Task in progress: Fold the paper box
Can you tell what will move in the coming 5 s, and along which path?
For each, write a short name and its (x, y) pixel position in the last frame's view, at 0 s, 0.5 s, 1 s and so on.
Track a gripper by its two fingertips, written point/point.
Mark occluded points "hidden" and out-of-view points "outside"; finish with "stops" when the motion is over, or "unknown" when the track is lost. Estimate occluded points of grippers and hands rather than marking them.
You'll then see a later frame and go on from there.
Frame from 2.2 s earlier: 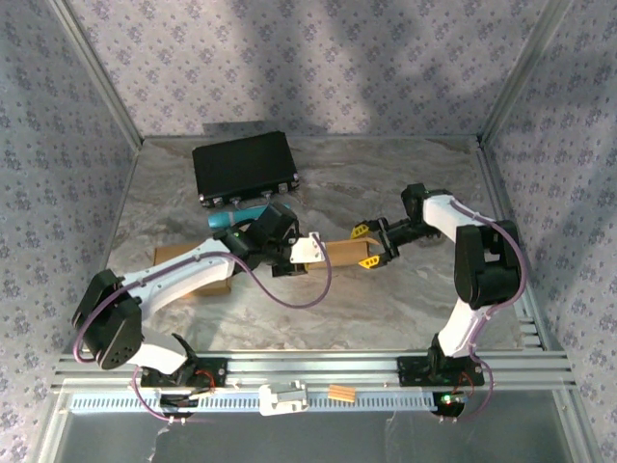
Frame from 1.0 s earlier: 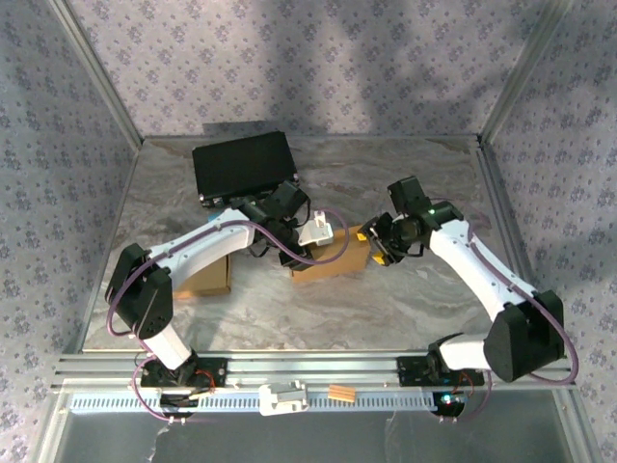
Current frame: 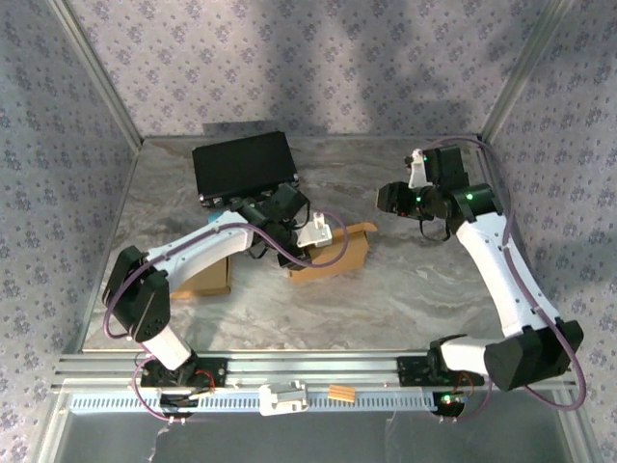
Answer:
brown cardboard box: (328, 254) (308, 258) (305, 257) (305, 257) (305, 257) (306, 257) (307, 258) (306, 253) (305, 249) stops
robot's left gripper: (304, 250)/(307, 262) (283, 254)/(286, 266) (281, 253)/(284, 265) (281, 253)/(284, 265) (281, 252)/(284, 265) (282, 251)/(286, 262) (282, 251)/(287, 262) (278, 241)/(288, 258) (265, 238)/(276, 251) (249, 235)/(259, 242) (254, 236)/(264, 245)
robot's right gripper: (380, 201)/(395, 204) (345, 226)/(358, 219) (343, 233)/(353, 224) (345, 233)/(352, 227) (345, 230)/(346, 230) (345, 228)/(345, 228) (345, 234)/(345, 234) (348, 235)/(349, 235) (347, 234)/(347, 234) stops

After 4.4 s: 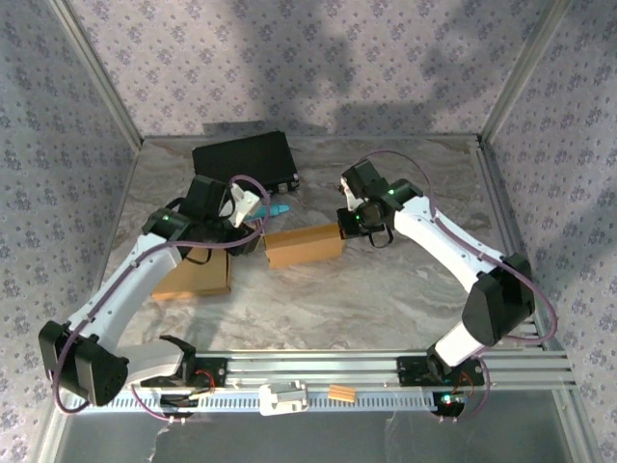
robot's left gripper: (246, 233)/(256, 239) (253, 236)/(263, 246) (260, 236)/(263, 240) (261, 236)/(263, 238) (261, 239)/(266, 244) (260, 242)/(263, 244) (259, 240)/(262, 244) (260, 242)/(260, 242) (264, 240)/(264, 240) (265, 235)/(265, 235) (266, 235)/(266, 235)

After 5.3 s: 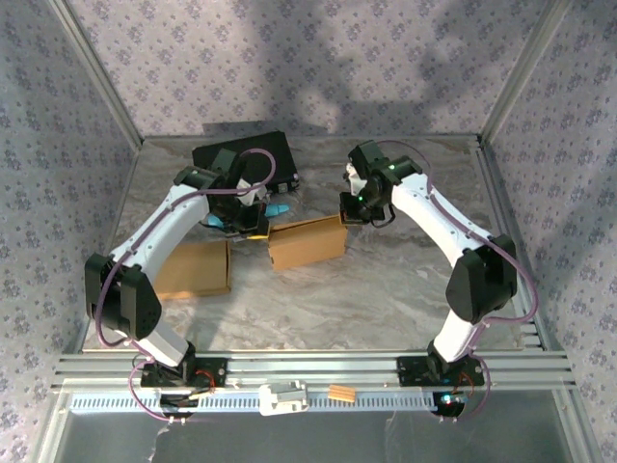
brown cardboard box: (308, 243) (308, 243) (309, 244) (311, 243) (311, 242) (311, 242) (311, 241) (311, 241) (317, 244) (323, 247) (329, 281)
robot's left gripper: (267, 236)/(267, 236) (267, 241)/(267, 241) (269, 243)/(269, 243) (272, 244)/(272, 244) (271, 244)/(271, 244) (263, 230)/(273, 227) (260, 231)/(269, 227) (268, 238)/(275, 235) (271, 240)/(275, 238) (280, 258)/(286, 257) (269, 255)/(283, 252)
robot's right gripper: (344, 223)/(345, 223) (344, 223)/(345, 223) (340, 225)/(351, 226) (345, 209)/(357, 225) (345, 220)/(354, 235) (347, 225)/(355, 238) (347, 225)/(355, 238) (347, 225)/(355, 238) (347, 225)/(355, 238) (359, 232)/(369, 243) (373, 219)/(400, 240)

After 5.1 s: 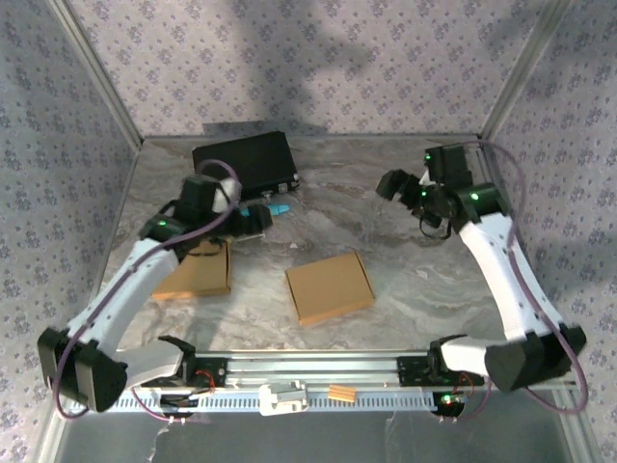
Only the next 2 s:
robot's left gripper: (244, 230)/(271, 221) (153, 238)/(189, 227) (158, 238)/(191, 229) (169, 229)/(202, 223) (169, 227)/(201, 221)
robot's right gripper: (384, 191)/(415, 210) (423, 222)/(460, 229) (416, 222)/(450, 228) (418, 216)/(451, 220) (415, 221)/(448, 225)

